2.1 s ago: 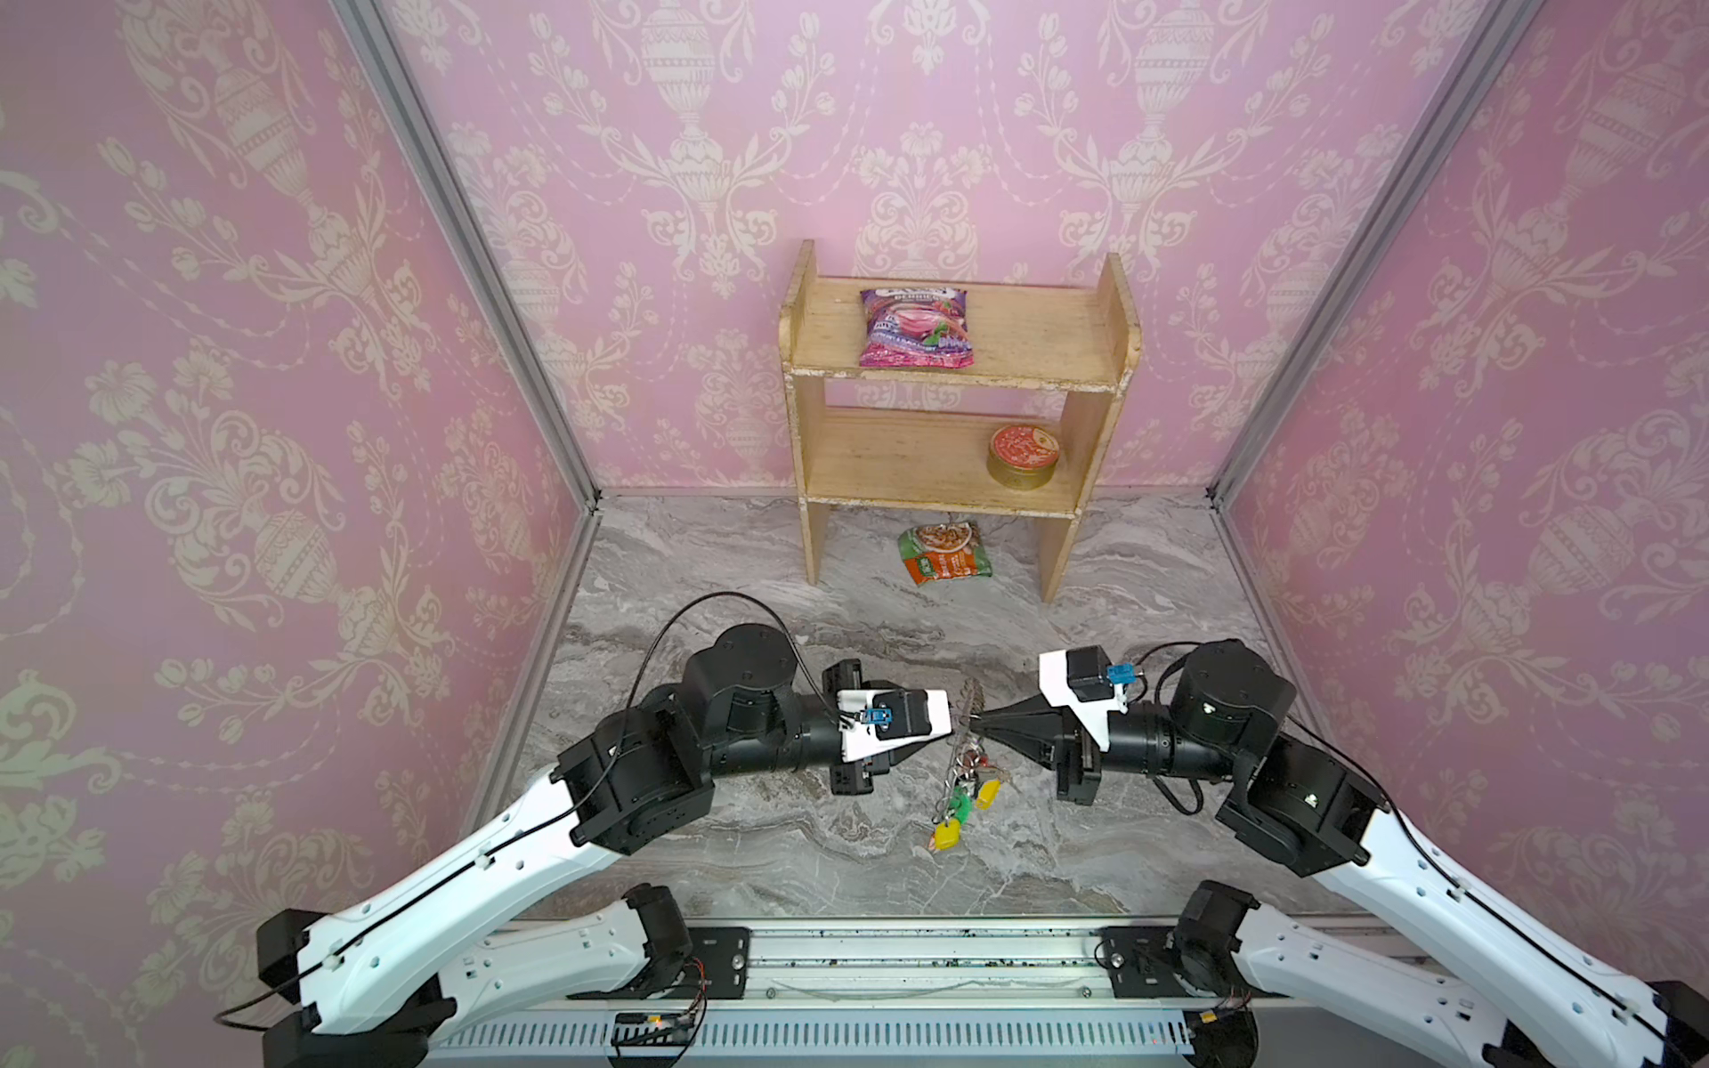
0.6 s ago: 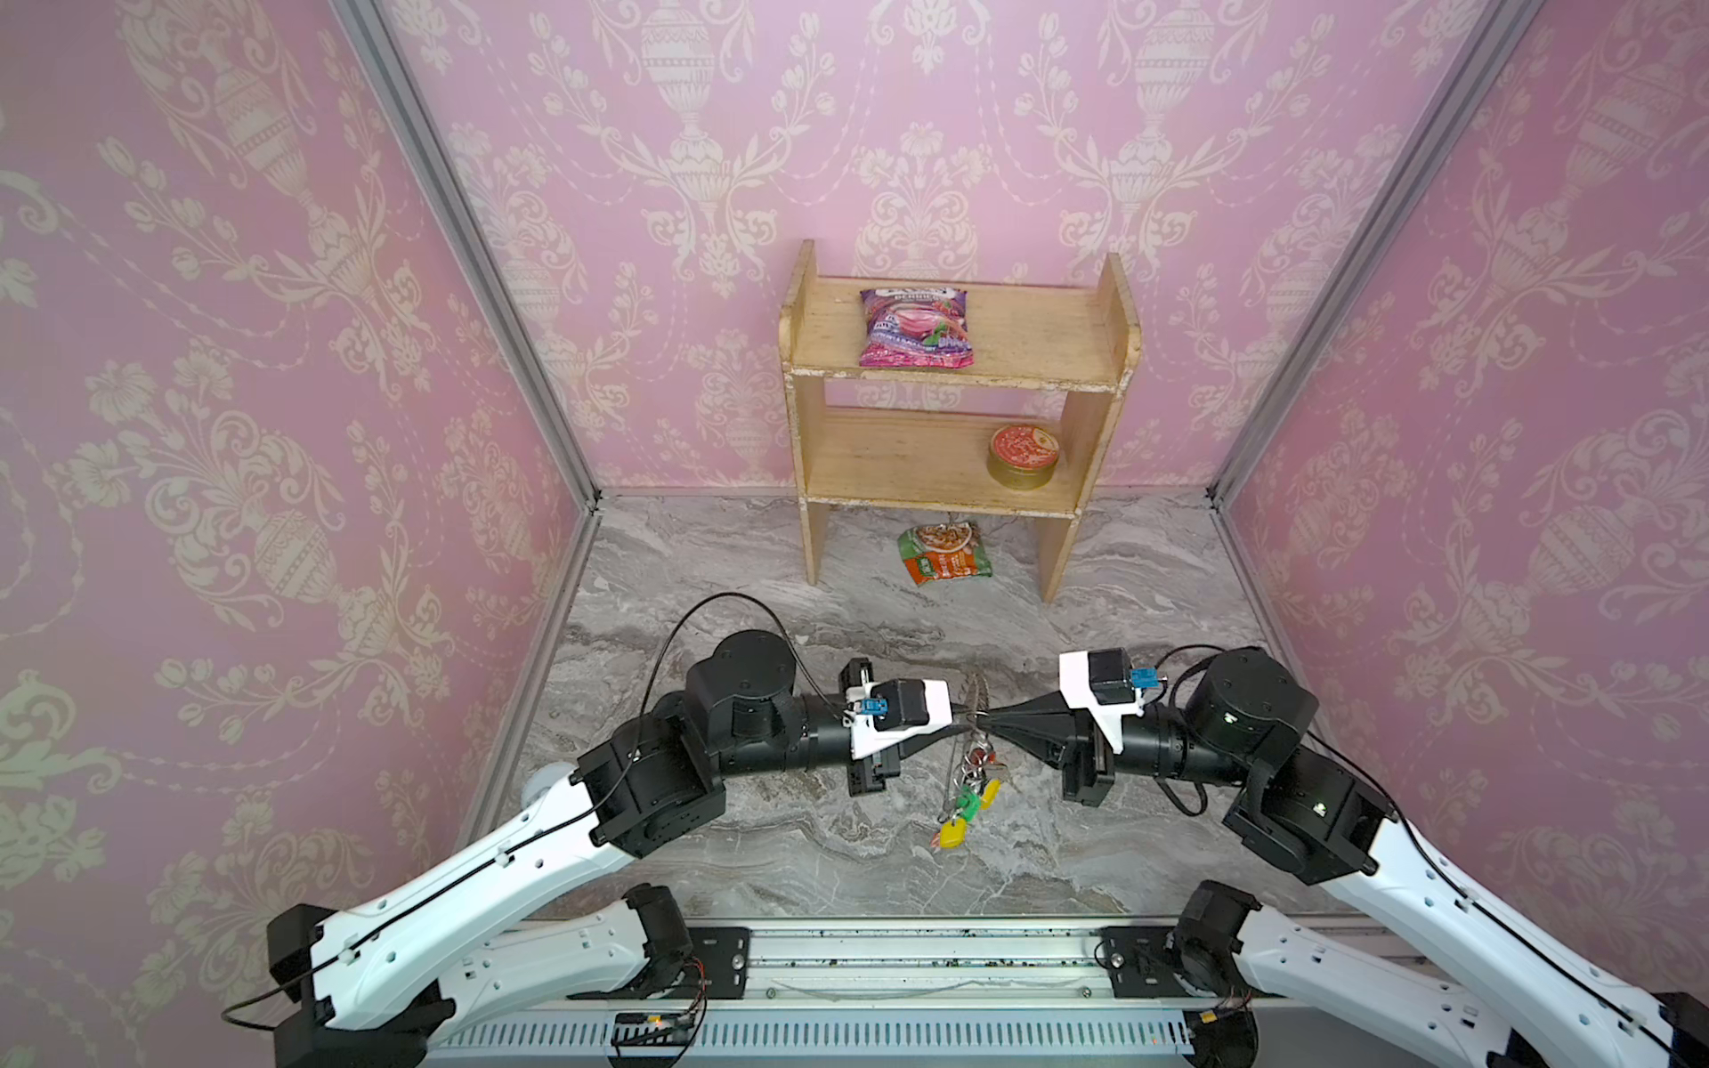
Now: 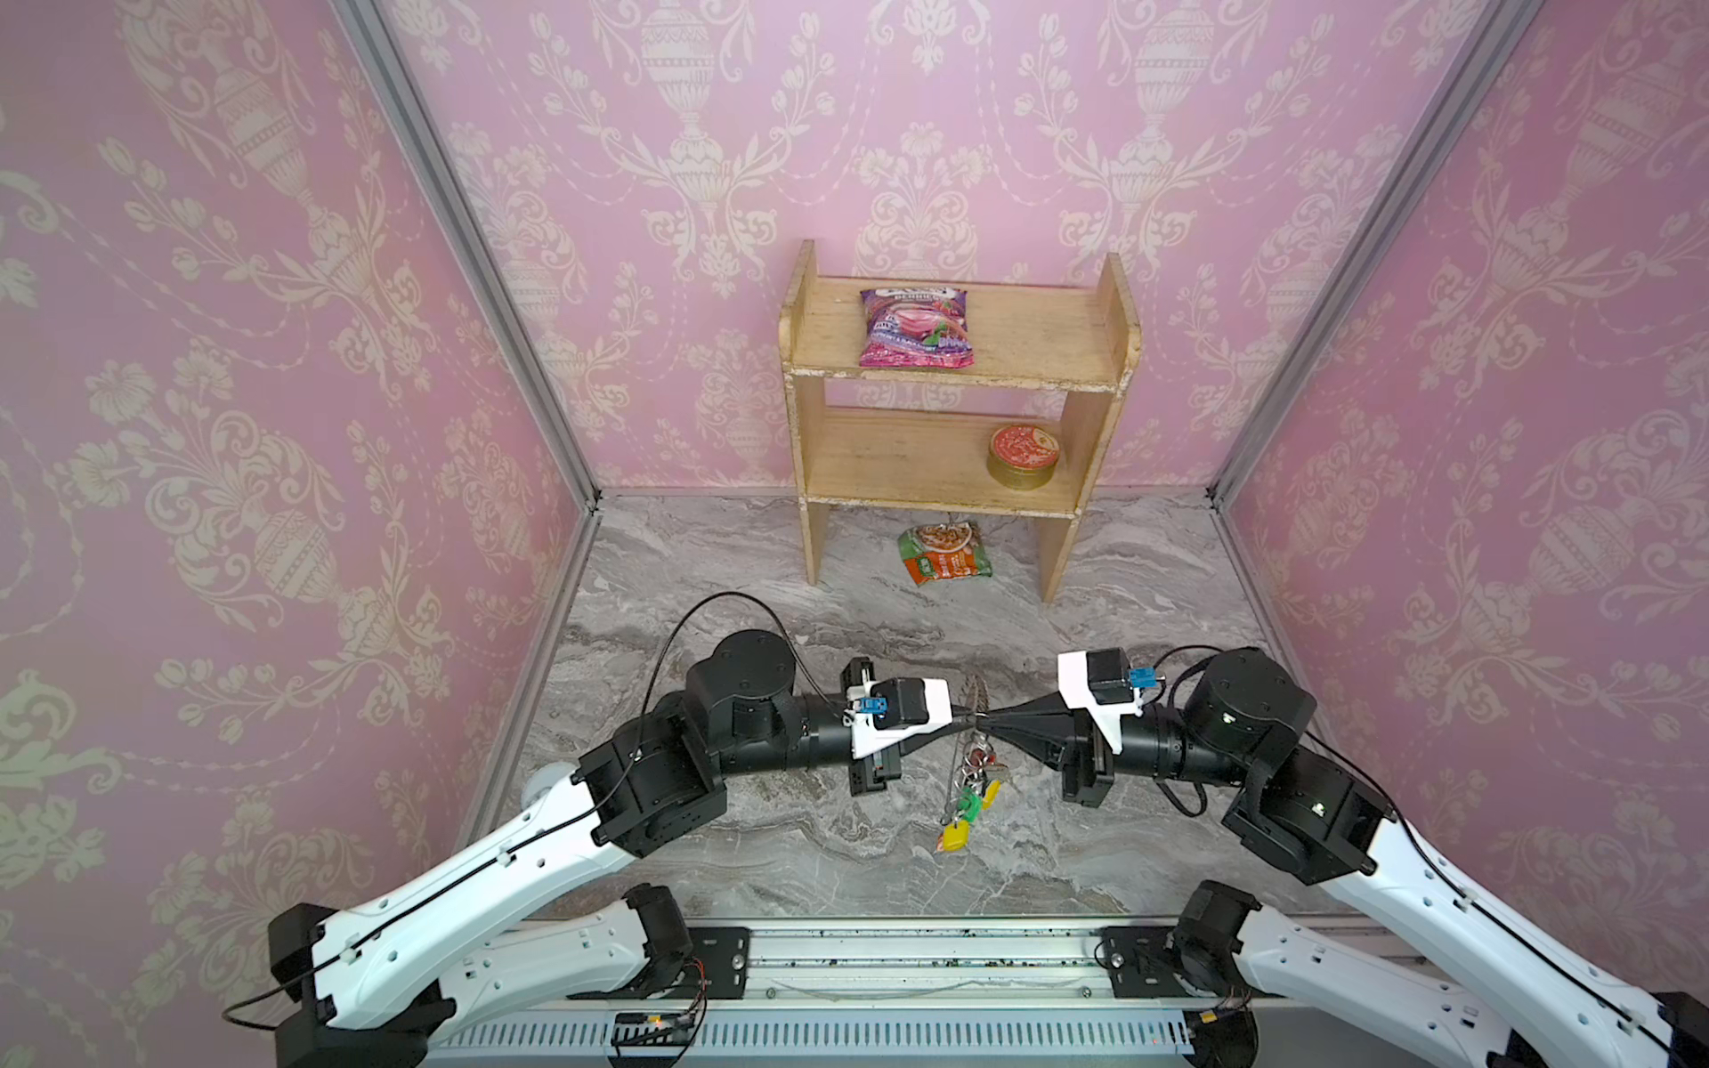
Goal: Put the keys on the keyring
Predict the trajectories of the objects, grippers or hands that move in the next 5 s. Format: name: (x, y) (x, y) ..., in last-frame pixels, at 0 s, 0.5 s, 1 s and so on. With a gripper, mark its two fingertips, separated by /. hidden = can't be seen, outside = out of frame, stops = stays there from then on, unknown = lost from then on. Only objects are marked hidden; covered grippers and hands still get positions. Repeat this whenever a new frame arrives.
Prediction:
key with red tag: (980, 750) (983, 750) (953, 778) (928, 810) (923, 846) (920, 860) (920, 860) (924, 842) (939, 850) (926, 847) (900, 812)
key with wide yellow tag: (953, 833) (959, 830) (936, 821) (919, 819) (922, 838) (925, 850) (925, 854) (922, 847) (937, 855) (923, 853) (893, 818)
key with green tag: (969, 801) (975, 804) (952, 795) (934, 792) (932, 810) (945, 818) (947, 822) (933, 820) (947, 826) (940, 834) (927, 808)
robot's left gripper: (969, 713)/(971, 725) (971, 715)/(973, 725) (970, 721)/(971, 722) (948, 718)/(948, 720) (934, 735)/(934, 736) (946, 747)/(947, 748) stops
robot's right gripper: (979, 722)/(979, 722) (981, 722)/(981, 722) (981, 720)/(981, 720) (1007, 753)/(1014, 706) (1005, 751)/(1015, 702) (979, 761)/(978, 719) (990, 757)/(990, 715) (976, 767)/(972, 740) (972, 771)/(968, 754) (972, 782)/(970, 772) (995, 782)/(991, 741)

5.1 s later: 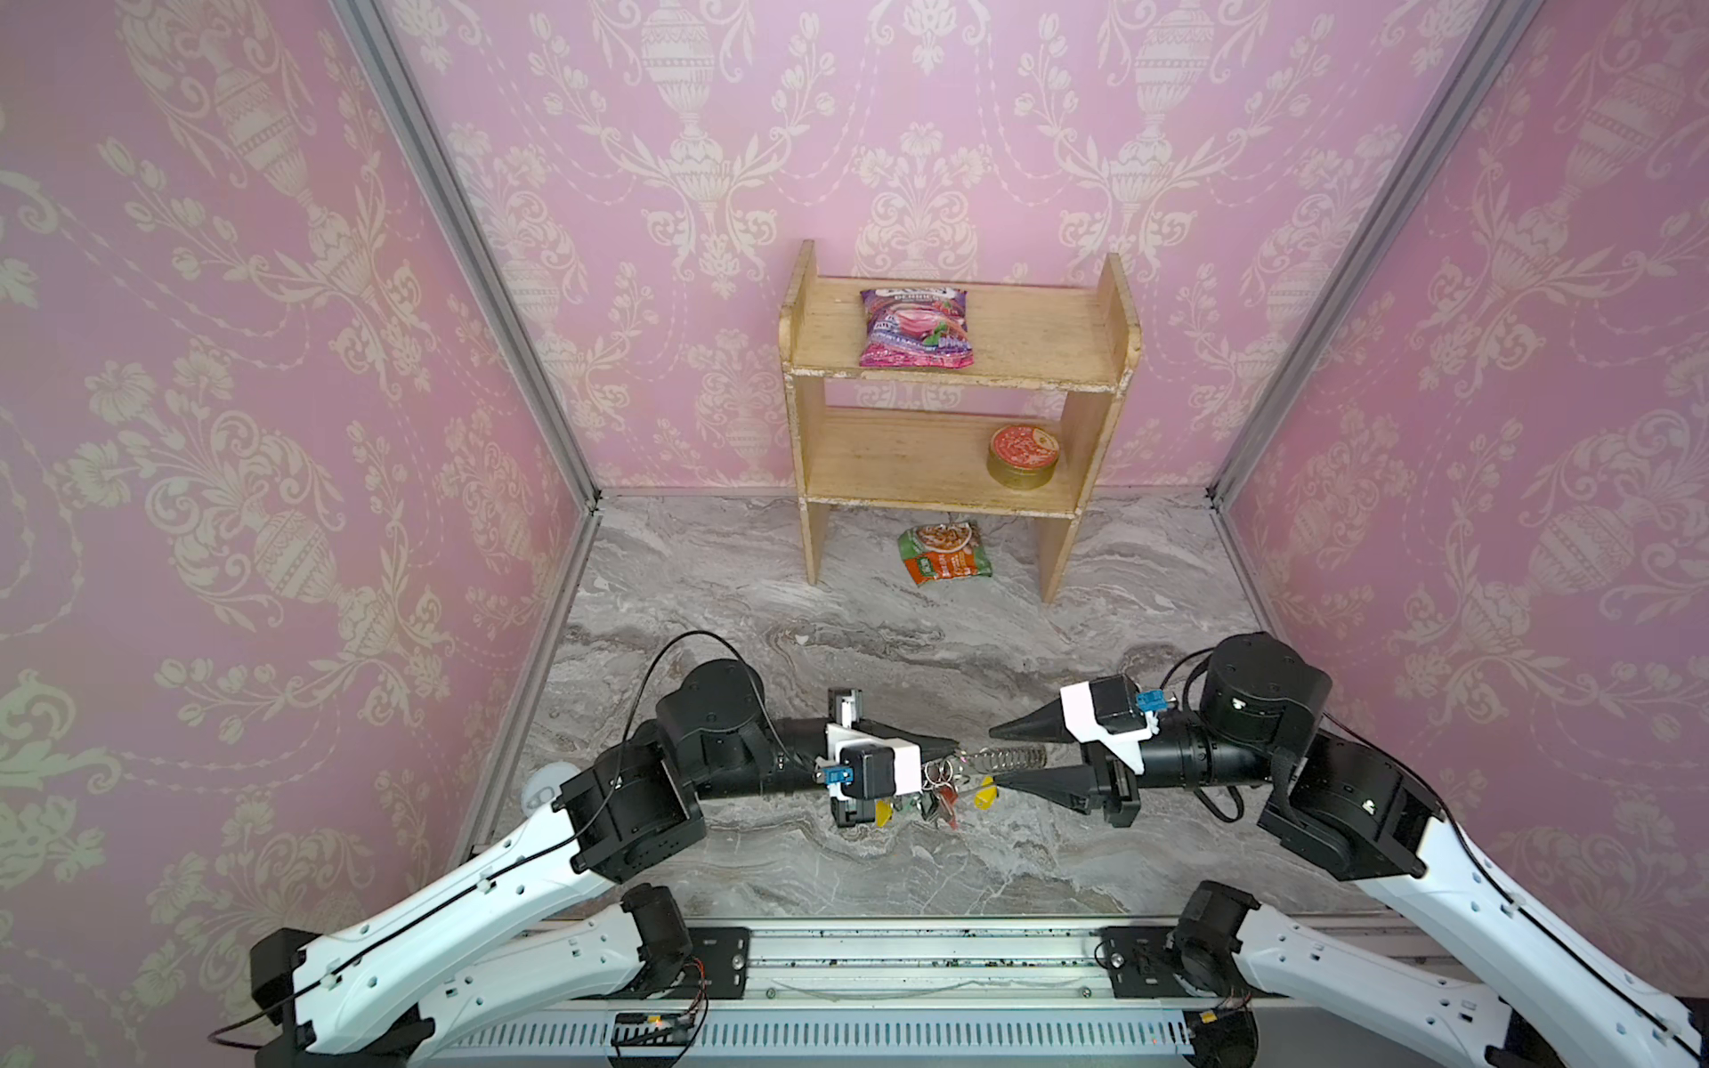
key with red tag: (894, 804) (921, 828) (914, 815) (966, 774) (973, 772) (977, 772) stops
key with wide yellow tag: (887, 809) (916, 830) (908, 820) (930, 837) (944, 842) (956, 846) (960, 851) (965, 853) (969, 848) stops
key with green tag: (924, 801) (932, 809) (927, 796) (949, 811) (961, 814) (972, 817) stops
robot's left gripper: (955, 746)/(955, 748) (962, 739)/(962, 740) (962, 735)/(962, 737) (961, 737)/(961, 738) (962, 737)/(962, 738) (962, 738)/(962, 739) (960, 712)/(963, 737) (966, 714)/(968, 733) (965, 712)/(969, 738) (975, 719)/(977, 733) (977, 721)/(978, 729)
robot's right gripper: (993, 777)/(990, 737) (982, 777)/(979, 735) (975, 753)/(976, 718) (977, 742)/(979, 715) stops

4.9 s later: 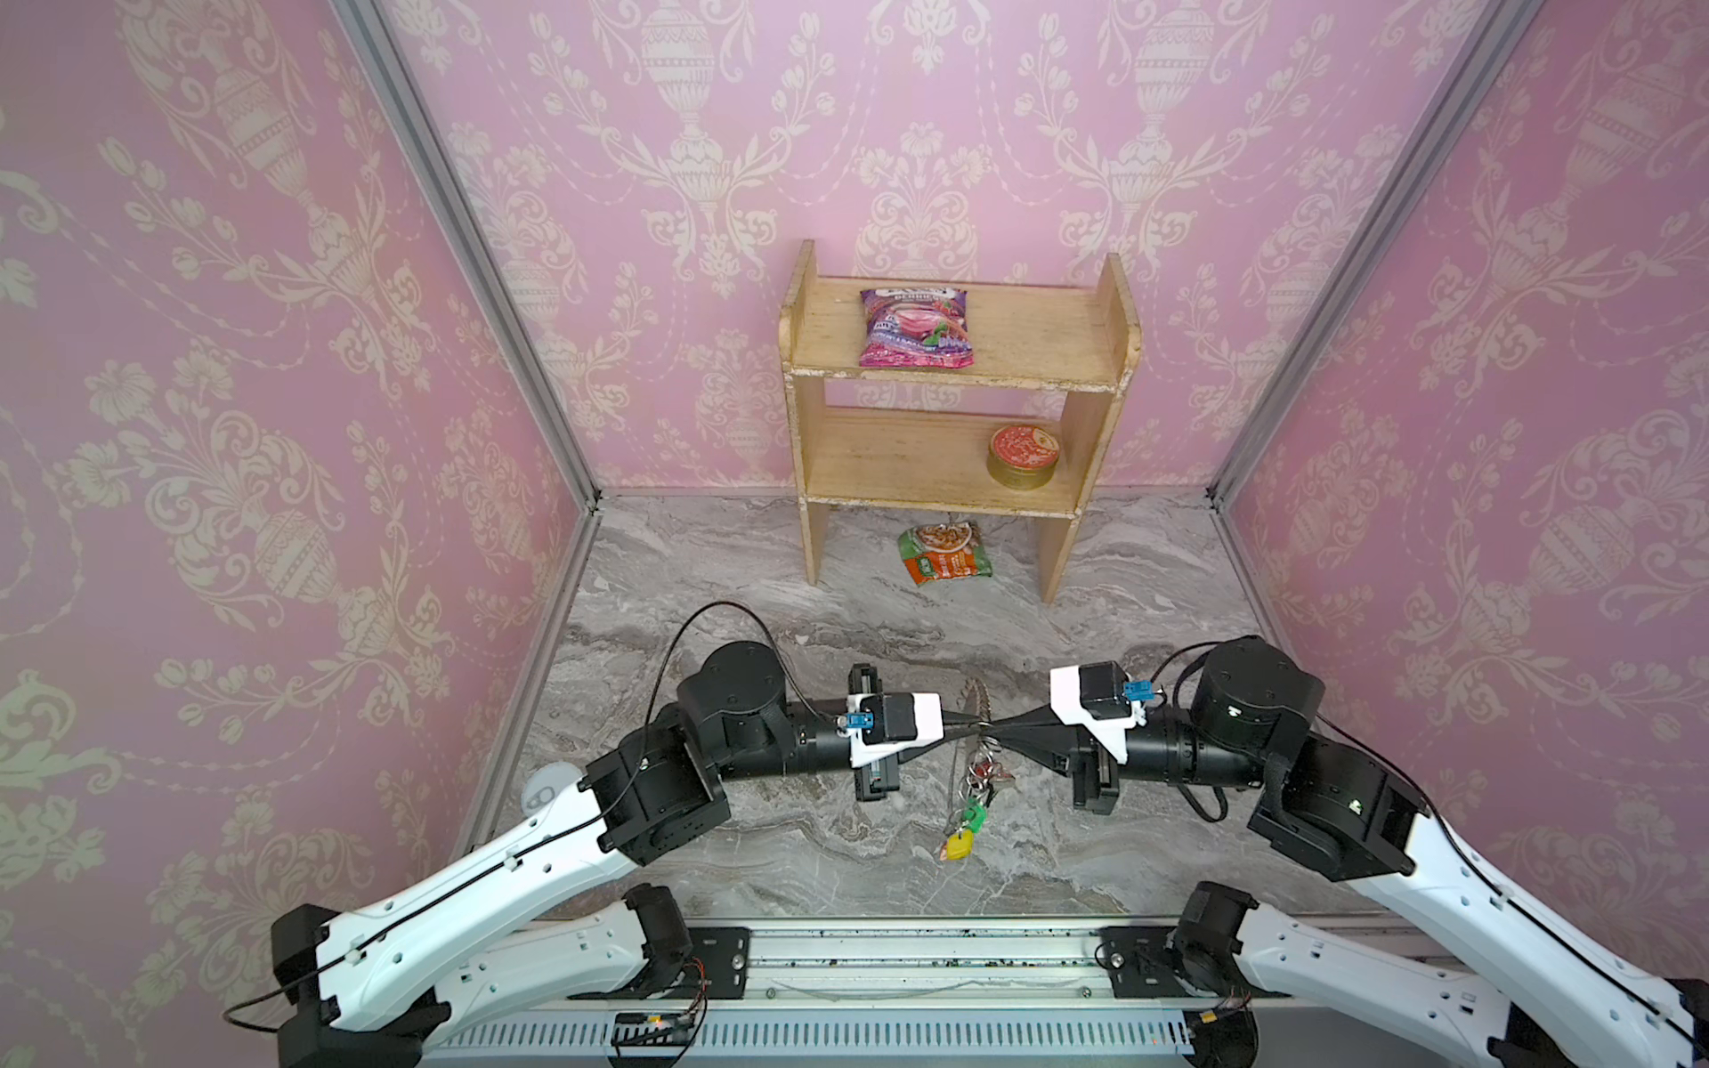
large metal keyring holder: (972, 748) (972, 748) (964, 745) (955, 751) (951, 748) (977, 694) (975, 750) (964, 756) (975, 753) stops
key with red tag: (985, 764) (985, 764) (993, 793) (981, 791) (982, 826) (940, 774) (937, 857) (935, 873) (935, 842) (959, 846) (967, 855)
key with wide yellow tag: (959, 841) (959, 841) (940, 828) (945, 848) (988, 831) (948, 777) (943, 836) (948, 852) (935, 834) (959, 845) (967, 855)
key with green tag: (977, 812) (975, 812) (956, 806) (962, 814) (1000, 804) (967, 764) (980, 798) (975, 822) (966, 805) (982, 817) (986, 830)
robot's left gripper: (977, 720)/(978, 729) (978, 725)/(978, 728) (971, 726)/(971, 728) (956, 733)/(957, 734) (962, 734)/(962, 736) (976, 691)/(977, 693) (982, 722)/(982, 723) (975, 731)/(975, 732) (980, 725)/(980, 727) (983, 734)/(982, 736) (985, 740)/(984, 741)
robot's right gripper: (982, 733)/(982, 733) (982, 732)/(982, 732) (988, 749)/(990, 717) (1002, 755)/(1005, 715) (999, 754)/(1001, 713) (1010, 733)/(1016, 694) (1003, 726)/(1005, 693) (998, 761)/(995, 737) (999, 770)/(995, 748) (1020, 759)/(1019, 731) (1010, 761)/(1007, 733)

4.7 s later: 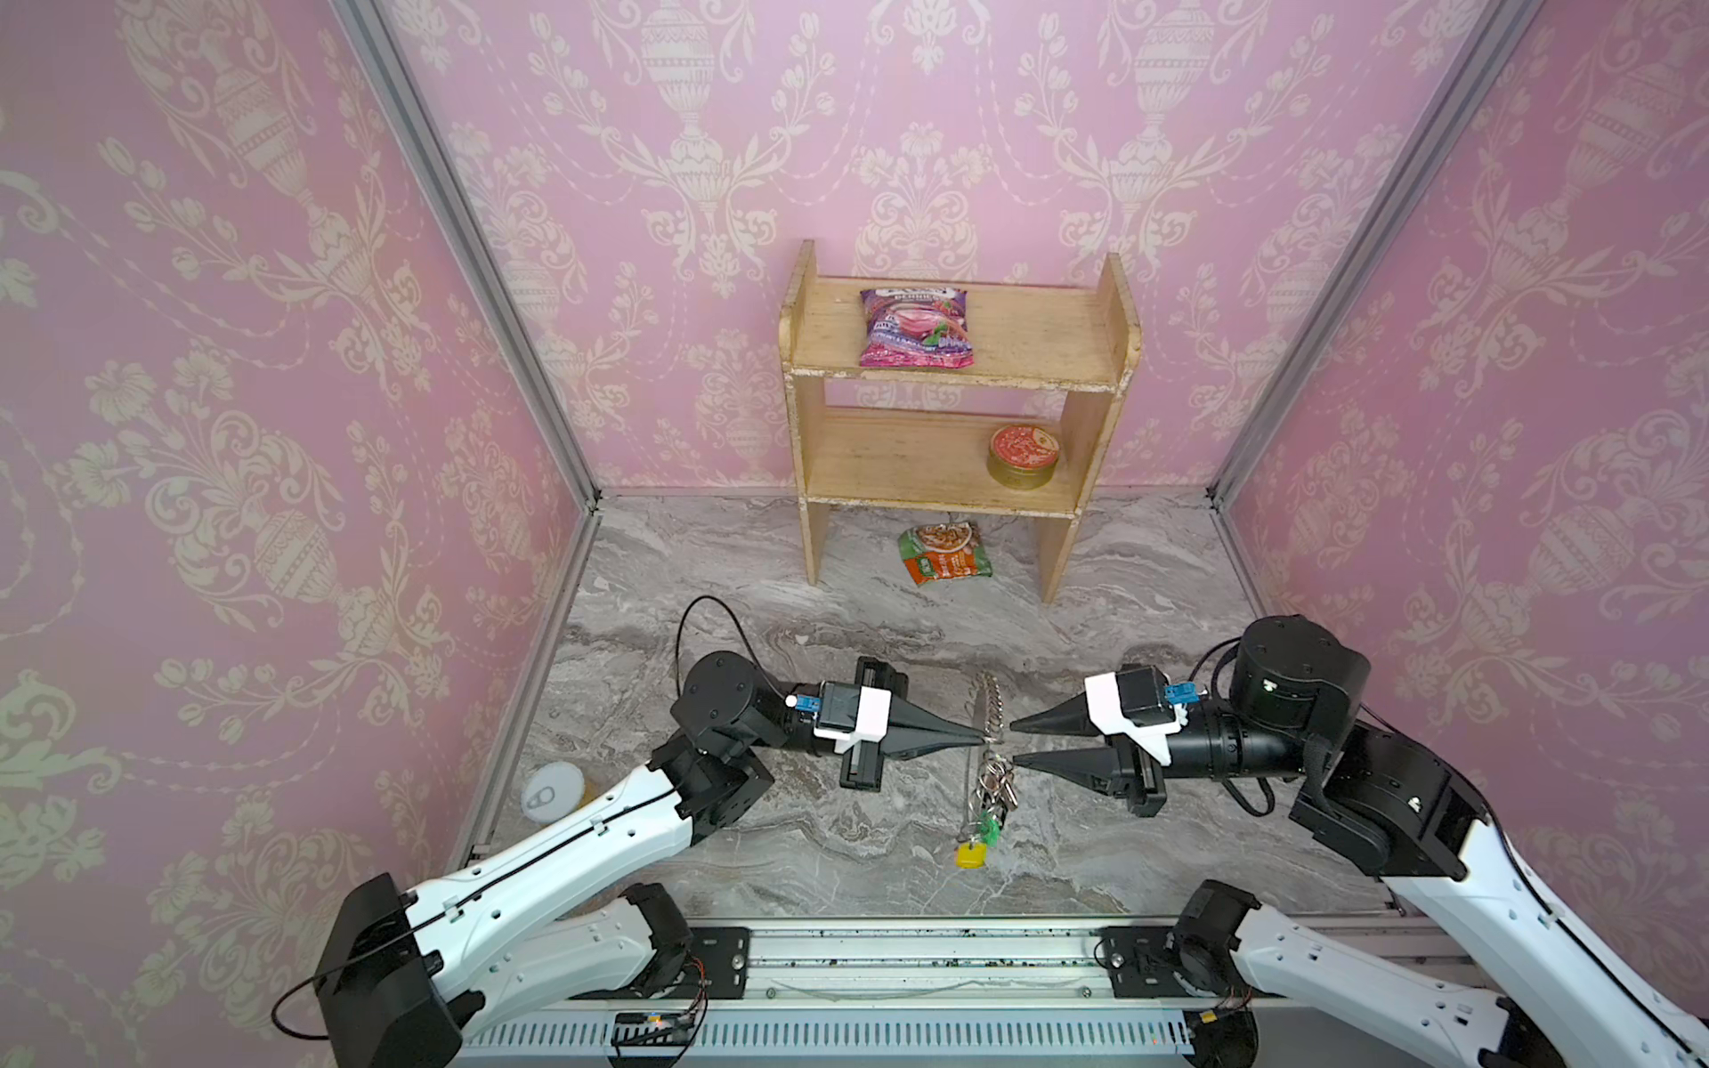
large metal keyring holder: (988, 748) (988, 756) (982, 764) (989, 765) (991, 773) (989, 775) (984, 769) (986, 769) (976, 769) (915, 749) (908, 756)
key with red tag: (972, 852) (964, 857) (933, 844) (950, 857) (959, 869) (958, 870) (949, 854) (976, 873) (996, 871) (924, 831) (926, 837)
key with wide yellow tag: (972, 852) (964, 857) (931, 846) (950, 860) (959, 872) (957, 873) (946, 857) (976, 874) (994, 866) (927, 828) (927, 834)
key with green tag: (991, 825) (983, 833) (953, 824) (967, 835) (978, 845) (976, 845) (963, 833) (982, 839) (990, 829) (937, 801) (932, 803)
robot's left gripper: (982, 737)/(982, 739) (985, 740)/(984, 742) (986, 742)/(986, 744) (987, 748)/(987, 750) (987, 754)/(987, 756) (989, 756)/(989, 758) (984, 751)/(984, 752) (978, 755)/(978, 757) (970, 748)/(970, 749) (917, 734)/(918, 736) (906, 734)/(907, 735)
robot's right gripper: (1013, 757)/(1011, 730) (1009, 765)/(1004, 738) (1004, 773)/(999, 752) (1006, 778)/(1002, 760) (1007, 779)/(1004, 768) (1000, 782)/(998, 772) (1009, 804)/(1000, 756) (1013, 779)/(1012, 733) (1014, 747)/(1026, 706) (991, 745)/(1023, 732) (987, 749)/(1011, 752)

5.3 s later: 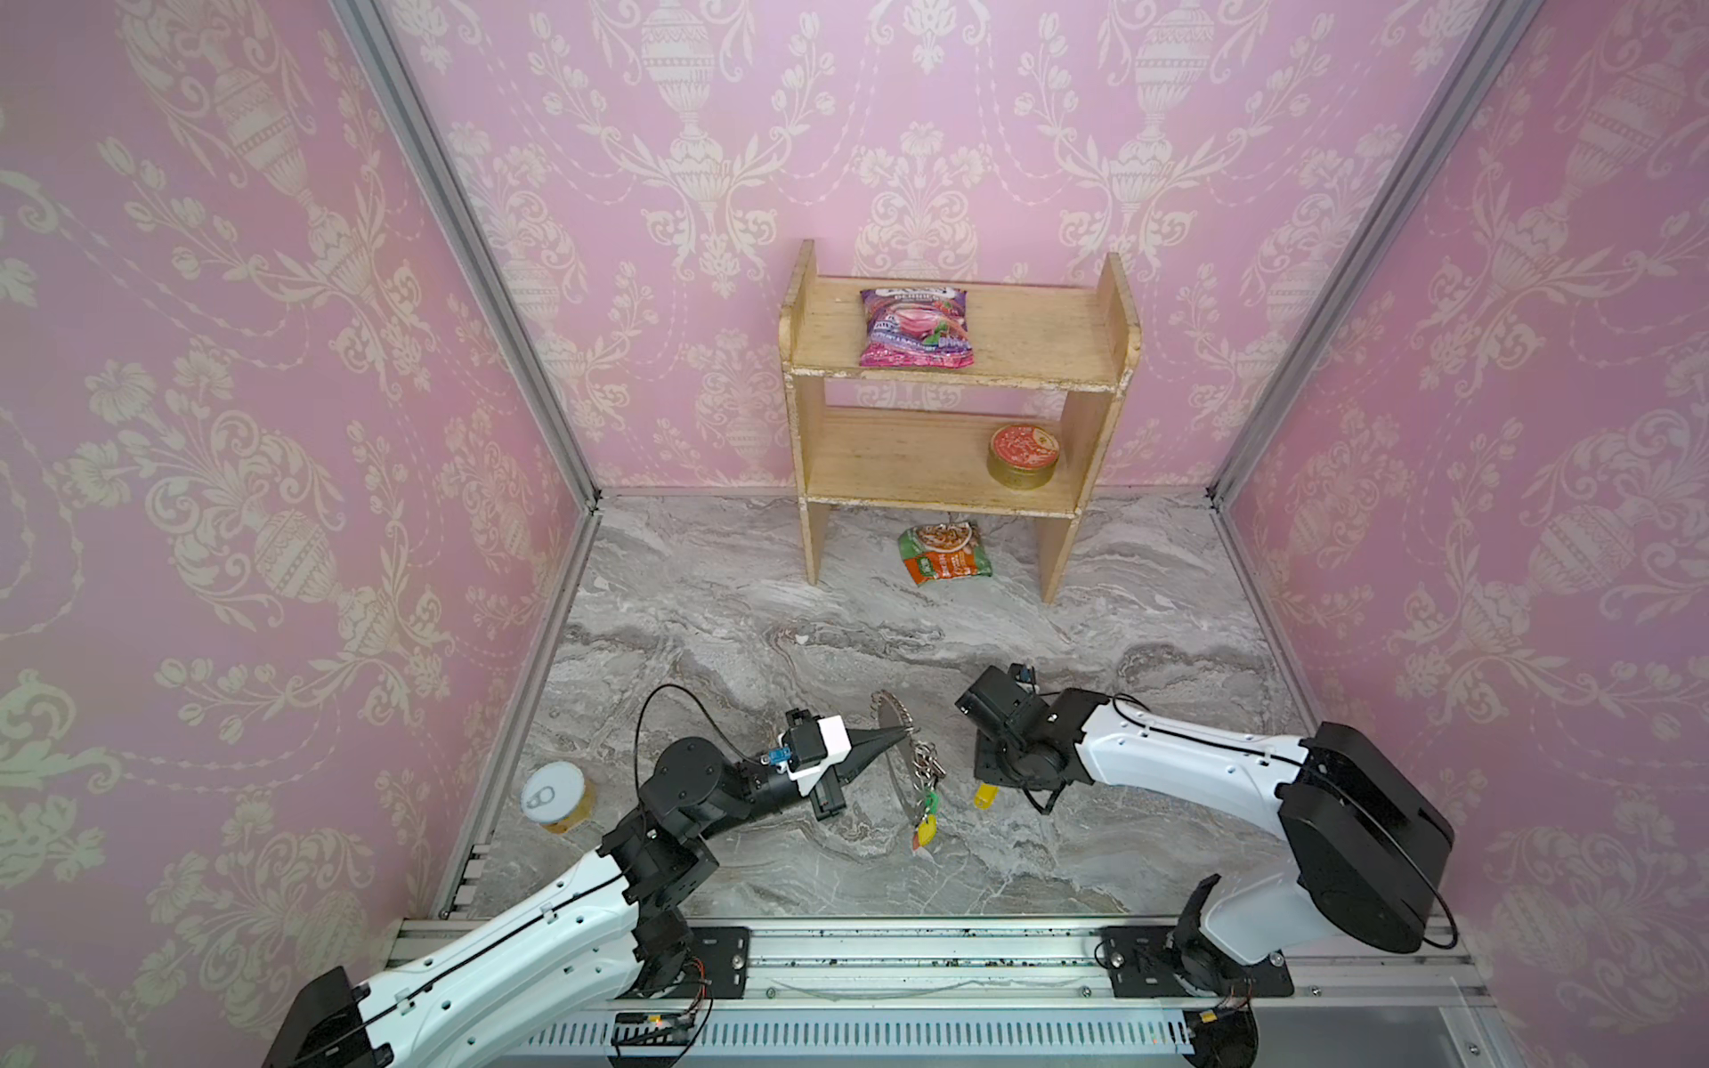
key with yellow tag: (988, 793) (988, 793) (988, 793) (988, 793) (988, 793) (988, 794) (989, 792) (992, 773) (996, 754) (937, 785) (932, 812)
robot's right gripper: (990, 763)/(1007, 765) (986, 764)/(998, 766) (982, 767)/(998, 769) (989, 770)/(1001, 771) (985, 763)/(996, 764) (990, 768)/(1001, 769) (995, 770)/(997, 770) (1001, 752)/(1001, 752) (1005, 723)/(1005, 723) (943, 765)/(943, 765) (928, 787)/(928, 787)

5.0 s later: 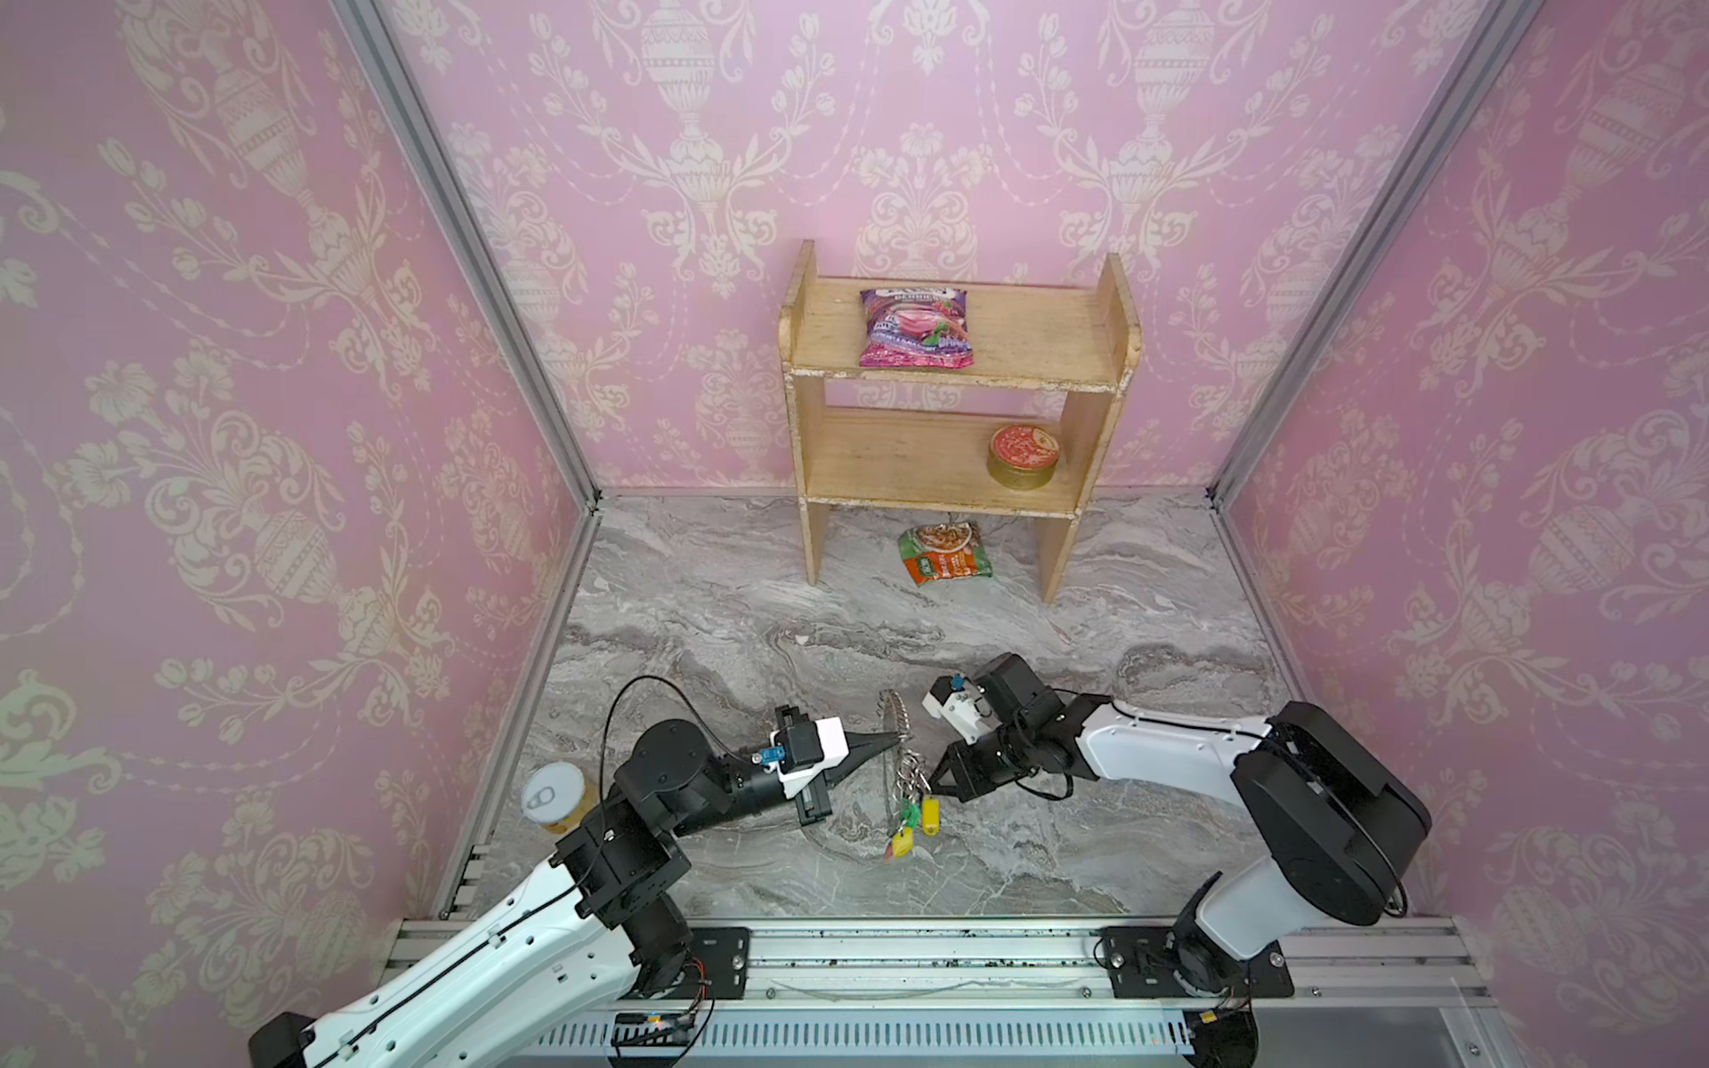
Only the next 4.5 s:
large metal keyring holder: (900, 758) (900, 753) (898, 753) (894, 750) (894, 750) (897, 750) (897, 750) (937, 738) (956, 725) (957, 726)
key with red tag: (900, 844) (911, 838) (913, 836) (908, 836) (905, 838) (911, 836) (908, 838) (942, 828) (944, 811) (951, 809)
key with yellow tag: (932, 812) (940, 814) (940, 814) (940, 814) (940, 814) (940, 814) (961, 774) (1015, 756) (1037, 754) (1033, 743)
key with wide yellow tag: (903, 838) (913, 836) (913, 836) (908, 836) (905, 836) (911, 836) (911, 833) (945, 825) (952, 808) (960, 805)
key with green tag: (911, 814) (919, 806) (921, 809) (916, 806) (913, 809) (916, 806) (916, 809) (952, 797) (962, 782) (970, 777)
robot's left gripper: (897, 738)/(898, 739) (900, 735)/(900, 736) (897, 735)/(898, 736) (895, 735)/(896, 736) (895, 735)/(896, 736) (895, 735)/(896, 736) (896, 736)/(896, 737) (931, 718)/(931, 720) (966, 704)/(966, 705) (961, 695)/(961, 697)
robot's right gripper: (928, 787)/(928, 787) (948, 782)/(962, 778) (949, 806)/(961, 799) (943, 799)/(951, 794) (946, 799)/(949, 797) (945, 795)/(945, 795) (970, 756)/(970, 756) (1016, 729)/(1016, 729) (1052, 738)/(1052, 738) (1039, 725)/(1039, 725)

